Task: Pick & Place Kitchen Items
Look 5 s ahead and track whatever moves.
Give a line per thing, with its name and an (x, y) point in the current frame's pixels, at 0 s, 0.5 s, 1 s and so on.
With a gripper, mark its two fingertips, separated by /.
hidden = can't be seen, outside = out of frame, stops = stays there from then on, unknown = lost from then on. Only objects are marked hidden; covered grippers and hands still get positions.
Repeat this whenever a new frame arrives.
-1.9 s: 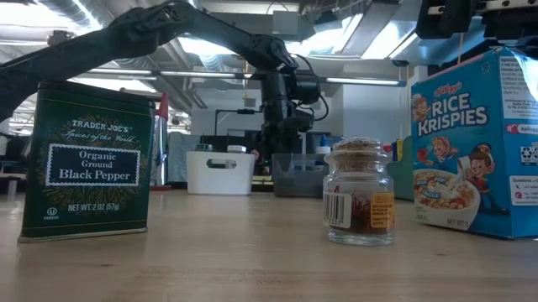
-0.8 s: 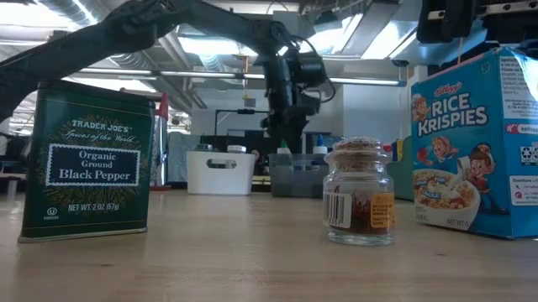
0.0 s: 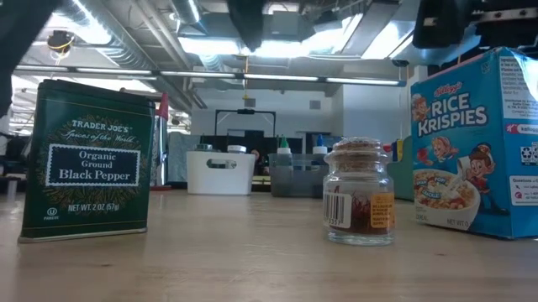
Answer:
robot's left gripper: (253, 53)/(257, 50) (184, 44)/(182, 44) (191, 50)/(192, 46) (200, 58)/(197, 53) (206, 50)/(201, 43) (209, 45)/(204, 38) (209, 45)/(205, 37) stops
robot's right gripper: outside outside/(428, 2) outside/(409, 23) (470, 54)/(438, 79) (515, 95)/(487, 117) (531, 124)/(512, 141) outside/(529, 168) (536, 194)/(515, 198) (494, 189)/(478, 191) (490, 187)/(473, 190) (492, 203)/(475, 205)

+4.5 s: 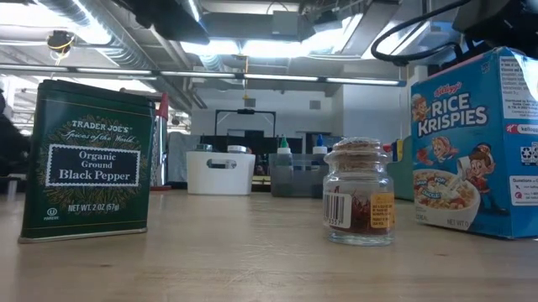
small glass saffron jar: hidden hidden hidden hidden hidden hidden (354, 14) (336, 23) (325, 26) (317, 19) (307, 9)
robot's left gripper: (210, 43)/(204, 34) (210, 43)/(204, 33) (210, 43)/(204, 33) (210, 43)/(204, 33) (211, 49)/(206, 40) (248, 60)/(243, 58) (308, 47)/(306, 32) (315, 51)/(308, 24) (317, 45)/(310, 18) (309, 49)/(298, 18) (320, 19)/outside
robot's right gripper: (490, 187)/(473, 190) (492, 203)/(475, 205) (481, 201)/(464, 202) (480, 201)/(467, 202) (456, 134)/(440, 139) (387, 14)/(367, 29) (359, 2)/(339, 13) (333, 24)/(318, 28) (317, 31)/(304, 33) (313, 25)/(300, 25) (303, 8)/(291, 6)

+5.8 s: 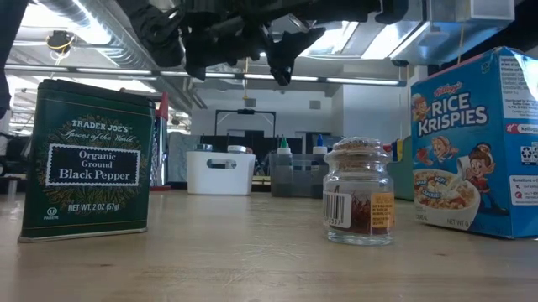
robot's left gripper: (325, 23)/outside (324, 23)/outside (324, 18)/outside (324, 17)/outside (325, 13)/outside (326, 17)/outside (329, 19)/outside (328, 19)/outside (328, 15)/outside (327, 6)/outside outside
robot's right gripper: (300, 14)/(290, 11) (302, 18)/(292, 16) (304, 20)/(293, 19) (305, 19)/(294, 20) (305, 20)/(294, 21) (305, 29)/(295, 26) (307, 31)/(296, 28) (308, 30)/(296, 27) (307, 25)/(296, 28) (309, 24)/(296, 27) (319, 19)/(314, 23)

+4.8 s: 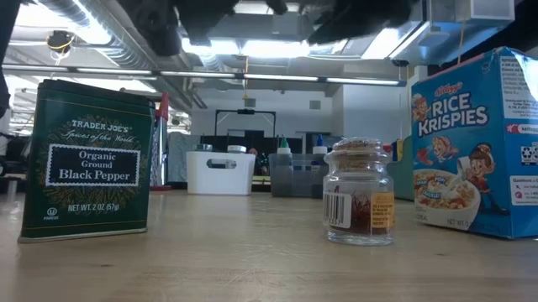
robot's left gripper: outside outside outside outside outside outside outside outside outside outside (311, 12)/outside
robot's right gripper: (318, 27)/(310, 30) outside/(312, 1) outside outside outside outside outside outside outside outside outside

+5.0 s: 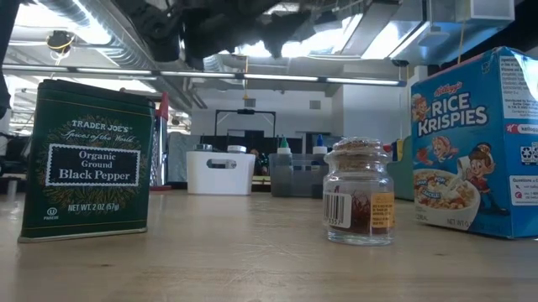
small glass saffron jar: hidden (337, 20) (331, 26) (322, 36) (312, 47) (308, 51) (308, 46) (307, 41) (305, 42) (302, 60) (298, 64)
robot's left gripper: (311, 12)/outside (307, 47)/(293, 29) (301, 12)/(287, 23) outside/(284, 27) (301, 12)/(274, 36) (316, 10)/(289, 30) (312, 9)/(281, 29) (309, 16)/(277, 34) (302, 26)/(267, 39) (300, 32)/(265, 43) (297, 43)/(269, 55)
robot's right gripper: outside outside (326, 15)/(327, 31) (308, 11)/(304, 37) (294, 26)/(288, 54) (292, 24)/(286, 52) (292, 24)/(286, 52) (289, 8)/(280, 39) (287, 12)/(279, 44) (283, 30)/(279, 58) (282, 38)/(278, 63)

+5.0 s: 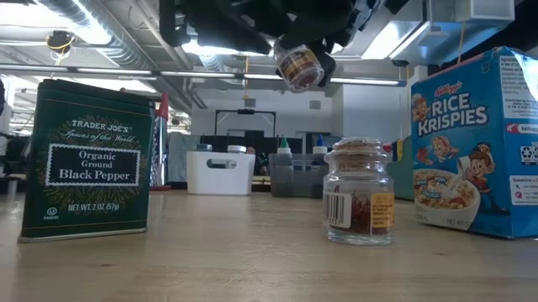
small glass saffron jar: (298, 64) (284, 51) (266, 33) hidden hidden hidden hidden hidden hidden hidden hidden
robot's left gripper: (297, 43)/(269, 55) (245, 45)/(226, 64) (210, 16)/(196, 41) outside outside outside outside outside outside outside outside
robot's right gripper: (282, 38)/(278, 63) (272, 35)/(270, 58) outside outside outside outside outside outside outside outside outside

